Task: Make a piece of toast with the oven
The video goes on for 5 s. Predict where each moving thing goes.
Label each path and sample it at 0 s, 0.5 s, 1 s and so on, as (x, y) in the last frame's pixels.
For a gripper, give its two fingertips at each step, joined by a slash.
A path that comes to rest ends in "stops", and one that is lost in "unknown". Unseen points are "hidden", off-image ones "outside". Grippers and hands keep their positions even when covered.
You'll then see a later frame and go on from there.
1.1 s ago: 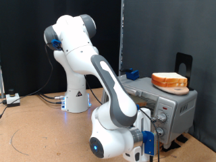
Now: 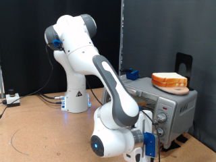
gripper: (155, 145)/(156, 125) (157, 144)/(157, 124) (156, 145)/(157, 126) (155, 147)/(155, 127) (156, 145)/(156, 125) (157, 145)/(158, 125) (156, 146)/(158, 127) (153, 151)/(155, 131) (155, 149)/(156, 129) (158, 153)/(158, 132) (163, 153)/(160, 132)

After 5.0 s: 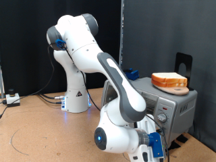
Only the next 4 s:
gripper: (163, 153)/(160, 132) (164, 152)/(160, 131) (163, 149)/(156, 130) (163, 150)/(156, 130) (162, 151)/(156, 131) (163, 150)/(156, 131) (164, 150)/(156, 132) (164, 151)/(155, 135) (164, 152)/(155, 134)

